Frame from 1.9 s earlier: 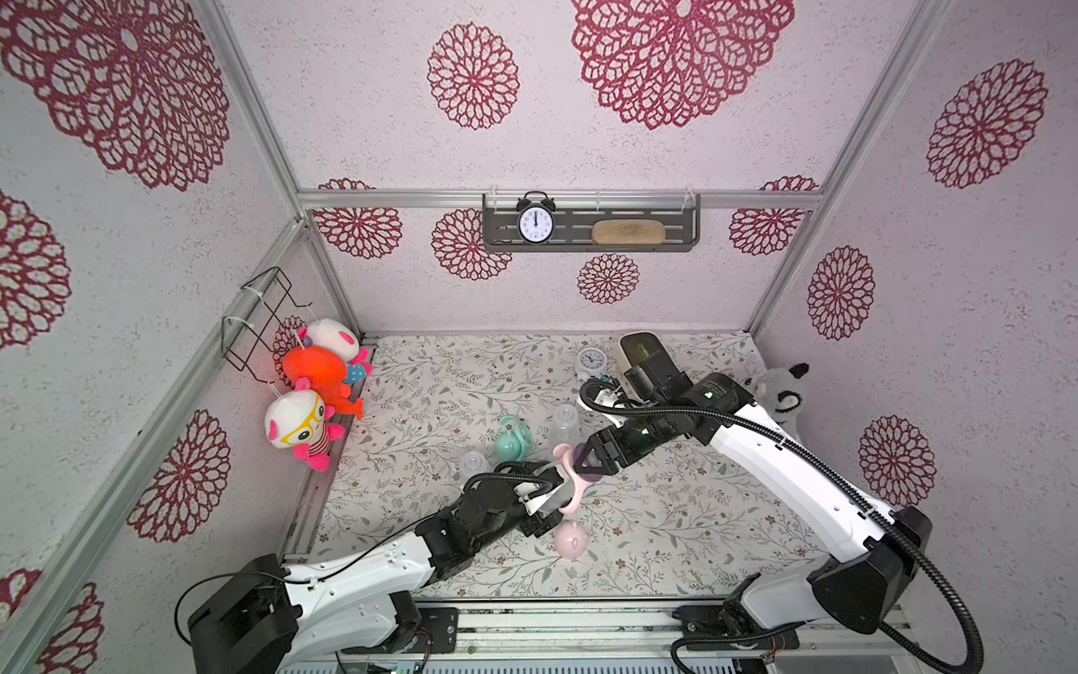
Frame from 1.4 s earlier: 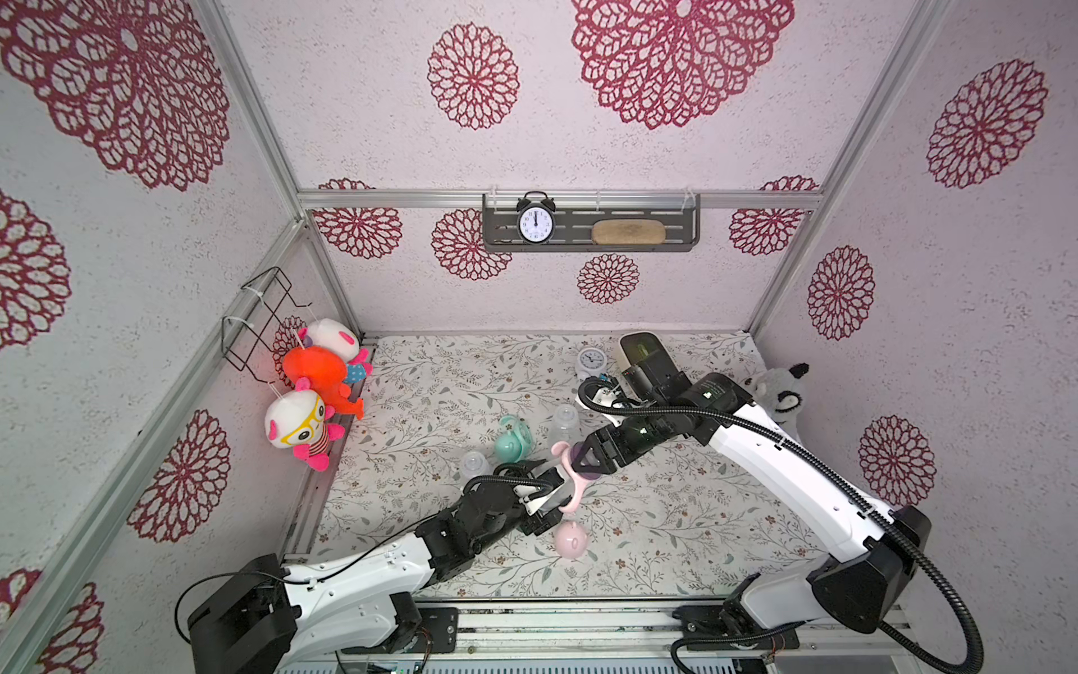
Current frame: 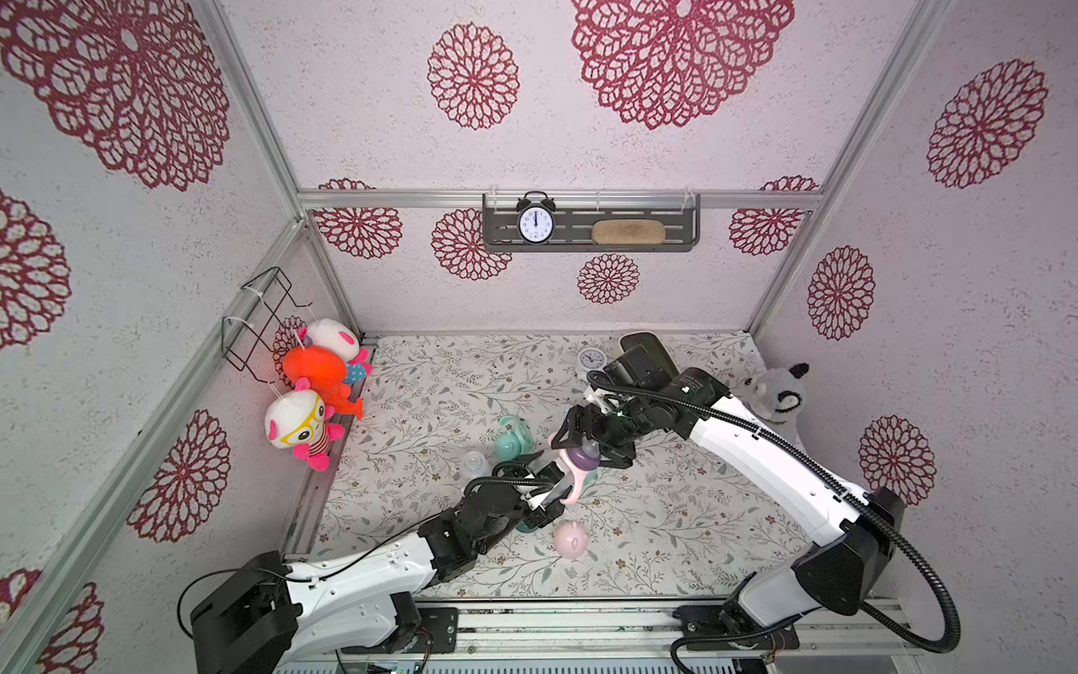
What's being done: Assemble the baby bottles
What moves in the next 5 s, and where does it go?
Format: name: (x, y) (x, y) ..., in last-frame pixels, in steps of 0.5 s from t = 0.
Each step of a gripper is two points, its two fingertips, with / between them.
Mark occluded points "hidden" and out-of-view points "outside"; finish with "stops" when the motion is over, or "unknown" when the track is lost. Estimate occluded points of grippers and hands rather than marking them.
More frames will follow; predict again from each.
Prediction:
robot's right gripper: (554, 445)/(586, 461) (567, 448)/(601, 460) (579, 455)/(611, 453) (566, 450)/(596, 440) (563, 455)/(592, 441) (568, 457)/(594, 442) (568, 456)/(591, 443) (569, 456)/(588, 445) (571, 450)/(596, 459) (570, 434)/(605, 448) (585, 455)/(609, 437)

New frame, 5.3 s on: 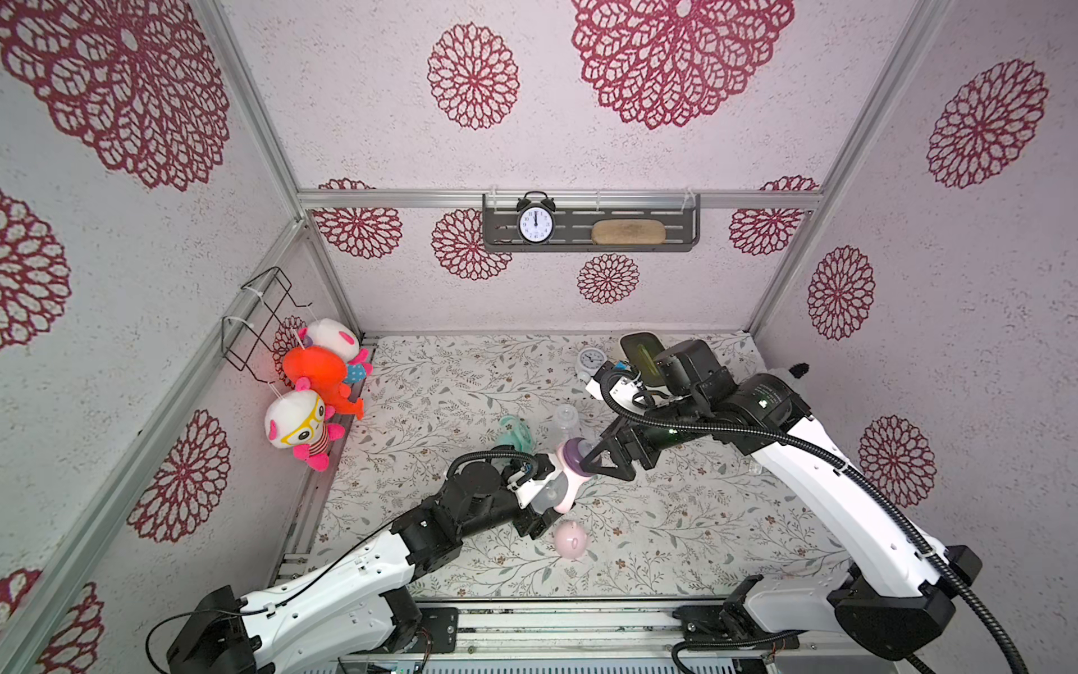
clear baby bottle body: (552, 489) (553, 489) (554, 489) (558, 486) (564, 482) (557, 479) (552, 480) (554, 483) (554, 481) (553, 476) (539, 470)
pink handle ring: (569, 472) (571, 472) (572, 473) (573, 471) (578, 465) (574, 462) (564, 463) (566, 467) (566, 464) (565, 458) (550, 448)
purple nipple collar: (579, 455) (581, 455) (583, 456) (583, 454) (588, 450) (584, 447) (579, 448) (581, 452) (578, 448) (572, 441) (556, 431)
robot's left gripper: (551, 467)/(572, 504) (555, 470)/(575, 508) (556, 469)/(576, 508) (549, 464)/(573, 500) (547, 454)/(576, 485) (545, 448)/(573, 481) (553, 462)/(573, 500) (557, 470)/(575, 508) (550, 464)/(572, 500) (540, 453)/(570, 483) (527, 443)/(559, 471)
robot's right gripper: (583, 467)/(600, 442) (577, 473)/(592, 449) (575, 471)/(589, 451) (568, 462)/(587, 452) (570, 443)/(597, 456) (575, 431)/(611, 433) (581, 465)/(599, 438) (574, 468)/(586, 445) (565, 457)/(581, 442) (553, 430)/(577, 431) (571, 423)/(608, 418)

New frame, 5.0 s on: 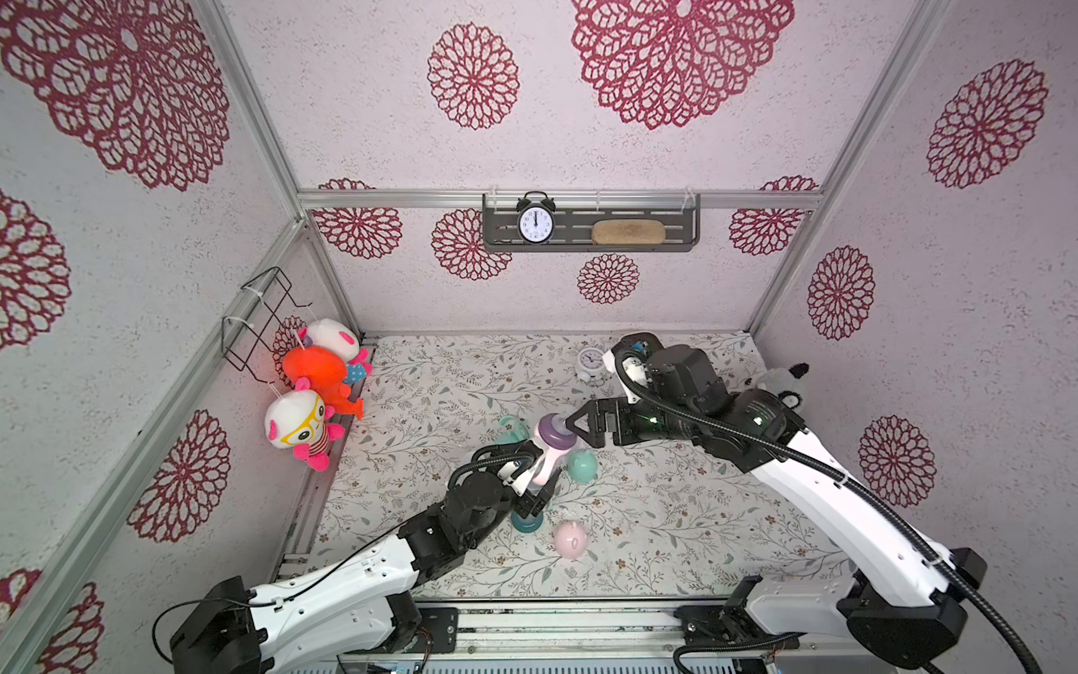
clear baby bottle body: (539, 470) (546, 469) (552, 463) (554, 460) (563, 456) (605, 431) (628, 431) stops
pink handle ring: (549, 448) (558, 449) (565, 448) (569, 447) (574, 443) (619, 421) (641, 422) stops
purple nipple collar: (556, 431) (563, 433) (569, 430) (572, 429) (580, 428) (626, 409) (646, 408) (641, 410) stops
robot's left gripper: (527, 443)/(559, 471) (533, 444)/(564, 472) (538, 439)/(571, 465) (539, 437)/(572, 463) (538, 434)/(577, 465) (539, 427)/(580, 460) (503, 423)/(546, 448) (488, 425)/(531, 444) (492, 428)/(533, 448) stops
robot's right gripper: (569, 422)/(606, 418) (561, 416)/(597, 419) (554, 418)/(592, 425) (553, 425)/(583, 431) (560, 426)/(586, 430) (612, 400)/(640, 401) (634, 409)/(662, 408) (623, 407)/(649, 405) (621, 412)/(647, 408) (618, 411)/(647, 405) (612, 410)/(650, 400)

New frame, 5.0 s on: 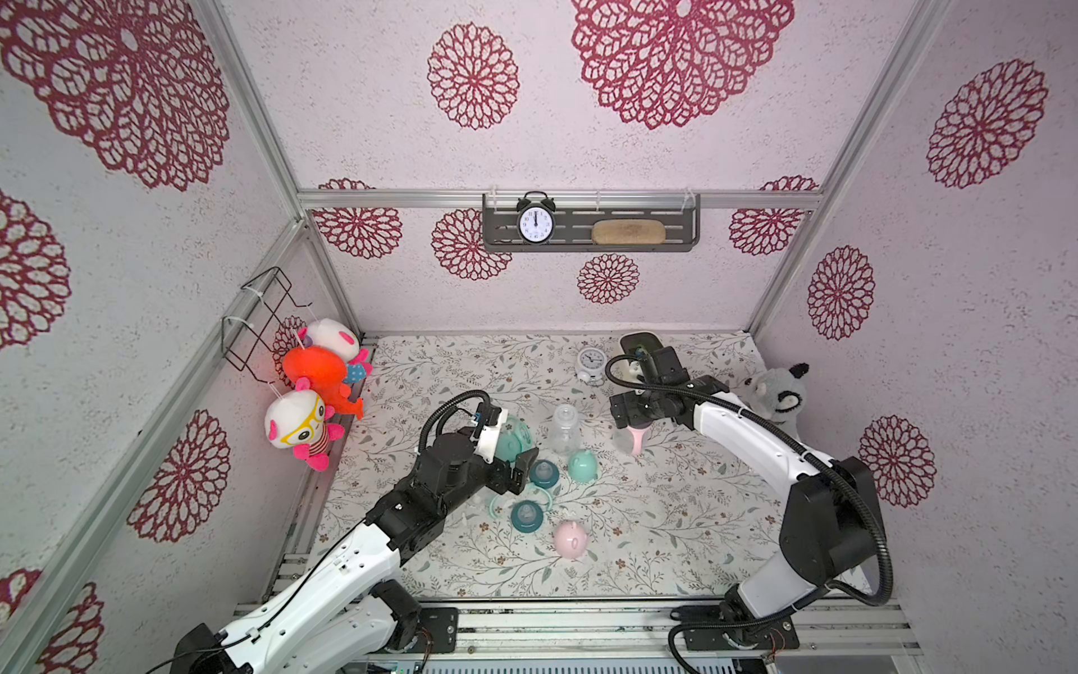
robot's right gripper: (612, 410)/(650, 400) (588, 431)/(628, 412) (571, 510)/(604, 482) (558, 548)/(587, 519) (554, 555)/(581, 530) (553, 553)/(579, 531) (561, 543)/(586, 524) (583, 483)/(611, 471) (623, 417)/(654, 410) (635, 393)/(665, 389) (628, 395)/(657, 390)

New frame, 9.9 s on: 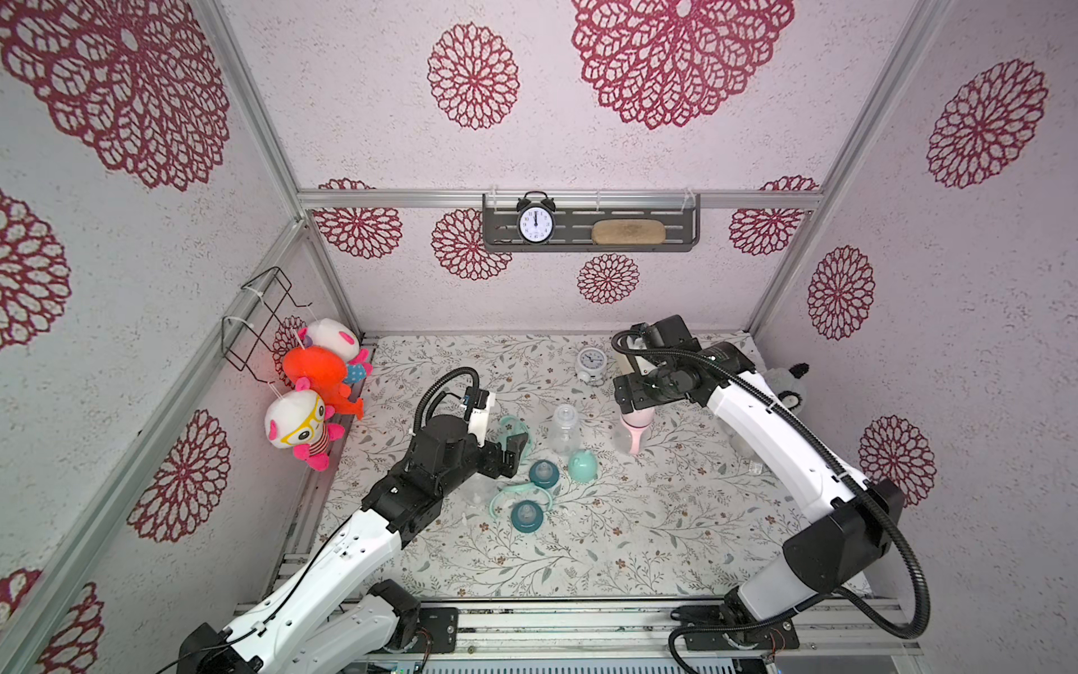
robot's left gripper: (483, 423)/(525, 436) (463, 420)/(508, 426) (444, 432)/(491, 432) (441, 437)/(488, 436) (448, 437)/(494, 437) (471, 427)/(514, 433) (520, 423)/(557, 446) (554, 426)/(582, 465) (559, 424)/(586, 463) (561, 427)/(584, 460) (552, 431)/(577, 463)
robot's right gripper: (617, 396)/(657, 386) (576, 411)/(613, 392) (548, 419)/(583, 403) (545, 424)/(577, 411) (552, 424)/(573, 415) (555, 419)/(578, 410) (572, 403)/(595, 392) (572, 421)/(592, 409) (566, 427)/(585, 416) (564, 427)/(583, 416) (558, 411)/(586, 393)

